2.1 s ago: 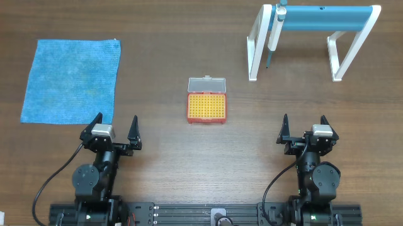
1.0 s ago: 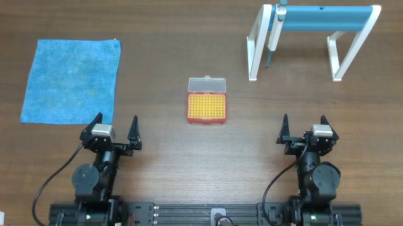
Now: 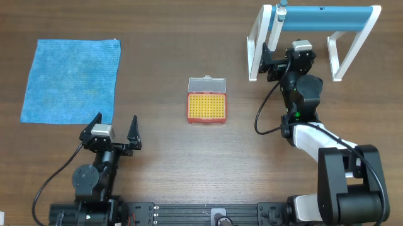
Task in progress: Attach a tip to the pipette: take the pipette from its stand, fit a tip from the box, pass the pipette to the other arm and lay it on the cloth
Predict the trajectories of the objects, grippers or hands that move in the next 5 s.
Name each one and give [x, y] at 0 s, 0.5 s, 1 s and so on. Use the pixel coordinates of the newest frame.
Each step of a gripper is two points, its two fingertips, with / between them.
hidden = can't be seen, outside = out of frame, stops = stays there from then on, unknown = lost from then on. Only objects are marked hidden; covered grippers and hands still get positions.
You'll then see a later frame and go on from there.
white and blue pipette: [276, 31] [276, 31] [277, 31] [277, 31] [280, 31] [264, 50] [238, 62] [209, 72] [202, 75] [201, 75] [199, 76]
robot's right gripper: [265, 39]/[296, 36] [268, 36]/[299, 34] [269, 36]/[300, 33] [271, 31]/[297, 28] [274, 30]/[278, 29] [261, 37]/[265, 36] [200, 81]/[203, 78] [195, 78]/[197, 76] [193, 79]/[195, 76] stops

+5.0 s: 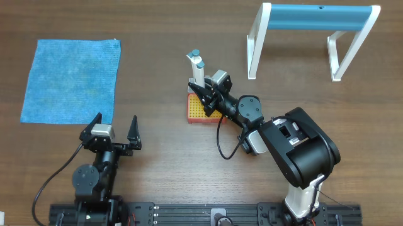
white and blue pipette: [199, 76] [201, 79] [203, 81] [204, 97] [207, 98] [206, 100] [206, 100] [206, 100] [144, 93] [82, 86] [52, 77]
yellow pipette tip: [203, 105] hidden hidden [221, 144] [215, 153] [213, 157] [213, 158] [213, 158] [159, 148] [104, 138] [72, 132]
robot's left gripper: [102, 114]/[135, 116] [102, 114]/[135, 116] [102, 114]/[135, 116] [102, 114]/[135, 116] [150, 126]/[153, 125] [160, 118]/[157, 113] [206, 81]/[209, 81] [215, 89]/[216, 90] [215, 89]/[215, 89] [129, 113]/[132, 109] [60, 61]/[67, 61]
robot's right gripper: [191, 81]/[193, 78] [192, 86]/[195, 83] [192, 78]/[194, 74] [195, 112]/[197, 109] [196, 109]/[198, 108] [195, 111]/[197, 110] [195, 112]/[197, 111] [195, 112]/[197, 111] [188, 116]/[201, 108] [206, 112]/[217, 109] [206, 108]/[218, 108]

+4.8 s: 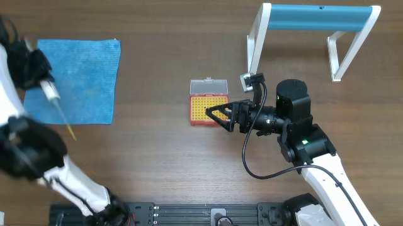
white and blue pipette: [45, 82] [64, 68] [68, 68] [71, 71] [70, 74] stops
yellow pipette tip: [72, 132] hidden hidden hidden hidden hidden hidden hidden [71, 114] stops
robot's left gripper: [44, 83]/[50, 79] [61, 63]/[68, 64] [65, 60]/[71, 60] [68, 62]/[74, 62] [65, 64]/[78, 65] [44, 59]/[74, 58] [43, 63]/[91, 71] [80, 198]/[116, 202] [84, 204]/[118, 205] [83, 127]/[118, 124] [102, 113]/[134, 113]
robot's right gripper: [206, 111]/[218, 108] [203, 99]/[215, 100] [203, 98]/[215, 100] [203, 98]/[215, 100] [203, 98]/[215, 100] [222, 85]/[235, 85] [278, 105]/[307, 95] [284, 135]/[321, 126] [274, 152]/[311, 142] stops

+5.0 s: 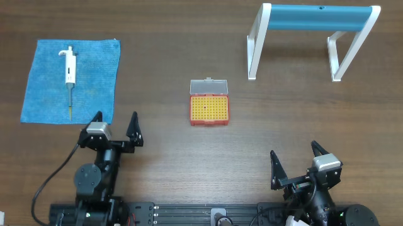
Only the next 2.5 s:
robot's right gripper: [274, 152]/[312, 142] [274, 152]/[312, 142] [292, 148]/[333, 144] [287, 113]/[323, 112] stops

